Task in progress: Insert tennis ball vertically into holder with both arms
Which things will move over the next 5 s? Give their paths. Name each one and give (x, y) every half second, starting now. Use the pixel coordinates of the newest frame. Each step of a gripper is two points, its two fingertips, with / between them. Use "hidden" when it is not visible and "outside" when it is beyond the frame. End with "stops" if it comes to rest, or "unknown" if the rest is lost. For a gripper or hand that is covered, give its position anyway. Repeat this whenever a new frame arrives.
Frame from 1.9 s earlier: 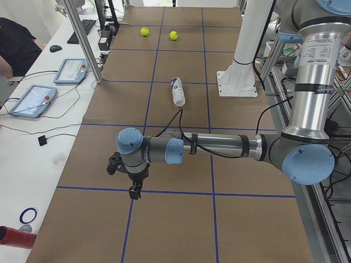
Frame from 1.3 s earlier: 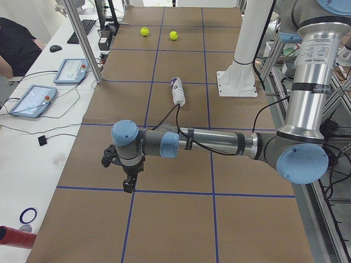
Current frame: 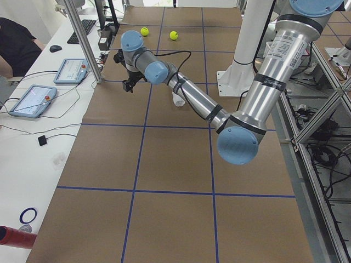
robot's left gripper: (131, 94)/(145, 84) (146, 79)/(160, 72) (159, 67)/(173, 63) (163, 66)/(176, 63) (167, 70)/(179, 69) (168, 73)/(180, 72) (168, 77)/(180, 76) (169, 79)/(181, 78) (170, 81)/(182, 80) (169, 81)/(181, 81) (169, 84)/(180, 83)

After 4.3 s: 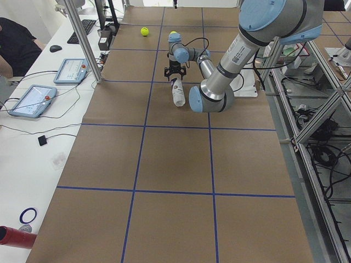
white tennis ball can: (178, 91) (177, 91) (176, 91) (177, 91) (177, 89) (174, 74) (171, 61) (166, 60) (161, 61) (157, 65) (158, 68)
robot's left gripper: (169, 81)/(181, 80) (169, 83)/(181, 82) (168, 84)/(180, 83) (169, 83)/(181, 83) (171, 83)/(181, 82) (169, 70)/(179, 70) (161, 48)/(171, 46) (154, 42)/(163, 39) (150, 48)/(159, 43) (147, 56)/(157, 51) (147, 60)/(157, 56)

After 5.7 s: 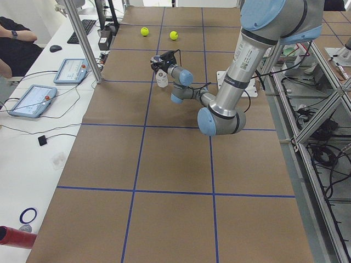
robot's left gripper: (151, 61)/(160, 57) (153, 60)/(162, 56) (154, 60)/(164, 56) (154, 62)/(163, 58) (154, 64)/(163, 59) (154, 63)/(164, 59) (154, 64)/(165, 59) (154, 61)/(166, 56) (156, 54)/(168, 49) (154, 56)/(166, 52) (150, 77)/(162, 70)

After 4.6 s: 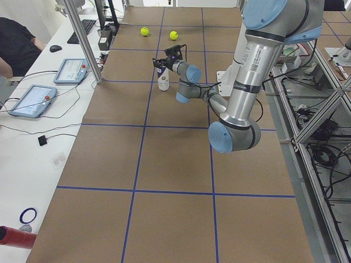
yellow tennis ball: (174, 36) (174, 36) (174, 36) (174, 36) (174, 36) (174, 36) (174, 36) (174, 36) (173, 37) (169, 35) (163, 32)
robot's left gripper: (153, 60)/(165, 55) (150, 81)/(162, 73) (151, 92)/(162, 84) (151, 96)/(162, 87) (150, 98)/(161, 90) (150, 99)/(161, 91) (149, 99)/(160, 91) (149, 100)/(160, 92) (149, 100)/(160, 92) (149, 99)/(160, 91) (155, 96)/(166, 88)
robot's right gripper: (170, 6)/(169, 2) (172, 7)/(171, 3) (171, 9)/(171, 6) (170, 21)/(171, 17) (171, 31)/(171, 27) (172, 35)/(171, 30) (173, 37)/(172, 32) (175, 39)/(174, 34) (173, 40)/(172, 36) (169, 37)/(168, 34) (162, 35)/(162, 32)

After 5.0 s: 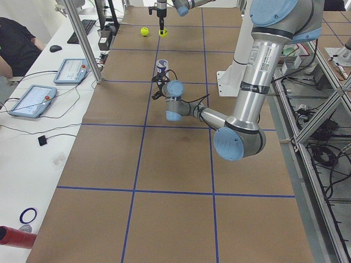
robot's left gripper: (155, 96)/(166, 88) (162, 90)/(172, 83) (169, 87)/(178, 80) (168, 86)/(177, 79) (167, 86)/(176, 79) (165, 85)/(175, 78) (164, 84)/(173, 77) (161, 84)/(170, 77) (160, 84)/(169, 77) stops
robot's right gripper: (162, 35)/(161, 32) (159, 34)/(159, 31) (157, 32)/(158, 30) stops

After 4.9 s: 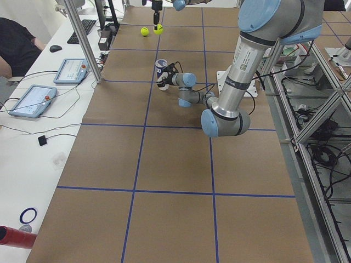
yellow tennis ball: (158, 30) (158, 29) (158, 29) (160, 34) (161, 41) (161, 47) (161, 49) (160, 52) (159, 54) (161, 67) (163, 80)
robot's right gripper: (155, 31)/(157, 29) (155, 31)/(156, 29) (155, 31)/(157, 30) (156, 34)/(158, 33) (157, 41)/(159, 41) (157, 48)/(159, 47) (155, 52)/(157, 50) stops

